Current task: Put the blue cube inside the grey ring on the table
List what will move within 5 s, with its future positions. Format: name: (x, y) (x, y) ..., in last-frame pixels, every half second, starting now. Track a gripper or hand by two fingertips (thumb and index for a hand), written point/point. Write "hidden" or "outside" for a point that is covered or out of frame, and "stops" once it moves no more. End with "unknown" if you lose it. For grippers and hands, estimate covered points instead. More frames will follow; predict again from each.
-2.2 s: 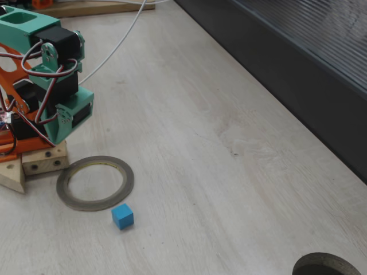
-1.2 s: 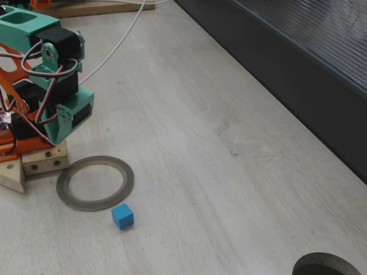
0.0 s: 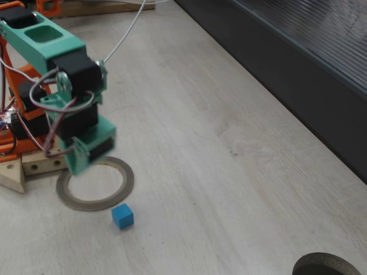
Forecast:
gripper: (90, 188)/(90, 189) (99, 195)/(99, 196) (99, 196)/(98, 196) (98, 195)/(98, 196) (98, 195)/(98, 196) (124, 228)/(123, 229) (127, 232)/(126, 233) (111, 216)/(111, 217) (108, 223)/(107, 224) (107, 223)/(107, 224) (109, 220)/(108, 220)

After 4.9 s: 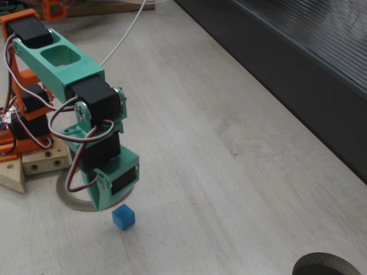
human hand: (55, 1)/(62, 3) (52, 4)/(58, 10) (52, 6)/(60, 11) (52, 10)/(59, 16) (53, 14)/(58, 21) (53, 13)/(57, 24) (53, 11)/(57, 26) (54, 8)/(60, 27) (55, 9)/(61, 28) (58, 8)/(63, 30) (64, 8)/(71, 30)
gripper: (110, 220)/(109, 221) (111, 218)/(110, 219) (96, 201)/(63, 220) (94, 198)/(50, 224) (94, 198)/(50, 224) (102, 210)/(59, 237) (100, 213)/(58, 240) (98, 212)/(56, 239) (98, 212)/(57, 239) (101, 217)/(78, 232) (123, 245)/(107, 257)

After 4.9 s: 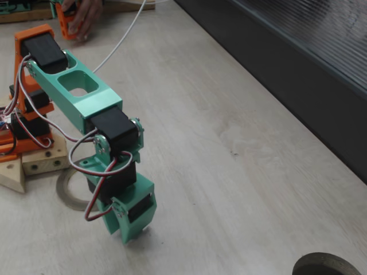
blue cube: (127, 222) (125, 221) (125, 213) (122, 186) (108, 155) (89, 151) (85, 152) (88, 156) (89, 159) stops
human hand: (64, 9)/(71, 32) (65, 4)/(69, 24) (67, 1)/(71, 13) outside outside (55, 4)/(61, 11) (54, 10)/(60, 17) (55, 15)/(60, 21) (54, 14)/(60, 21) (54, 11)/(62, 19) (54, 11)/(62, 18)
gripper: (123, 245)/(107, 257) (124, 246)/(116, 252) (127, 241)/(119, 247) (130, 213)/(122, 219) (123, 171)/(118, 177) (97, 167)/(92, 172) (94, 168)/(89, 173) (102, 175)/(97, 180) stops

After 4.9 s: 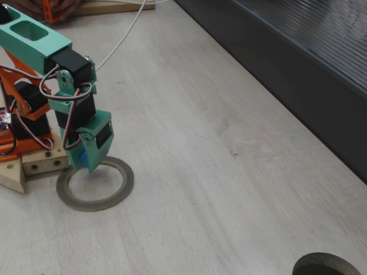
blue cube: (89, 159) (93, 161) (97, 165) (99, 168) stops
human hand: (53, 10)/(61, 18) (55, 12)/(65, 18) (56, 11)/(67, 17) (56, 5)/(66, 10) outside outside outside outside outside outside outside
gripper: (101, 175)/(96, 180) (101, 175)/(96, 180) (101, 175)/(87, 191) (100, 175)/(85, 190) (96, 153)/(81, 168) (95, 152)/(82, 165) (95, 151)/(95, 151) (95, 150)/(95, 150) (96, 147)/(96, 147) (96, 147)/(96, 147) (93, 152)/(93, 152)

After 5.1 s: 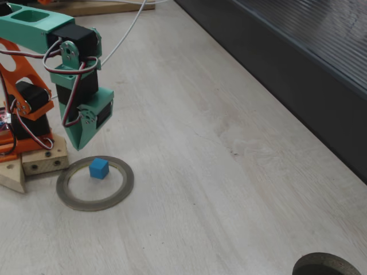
gripper: (93, 153)/(93, 153) (92, 153)/(92, 153) (92, 153)/(92, 153) (92, 153)/(92, 153) (92, 154)/(92, 154) (92, 154)/(92, 154) (88, 151)/(88, 151) (75, 142)/(75, 142) stops

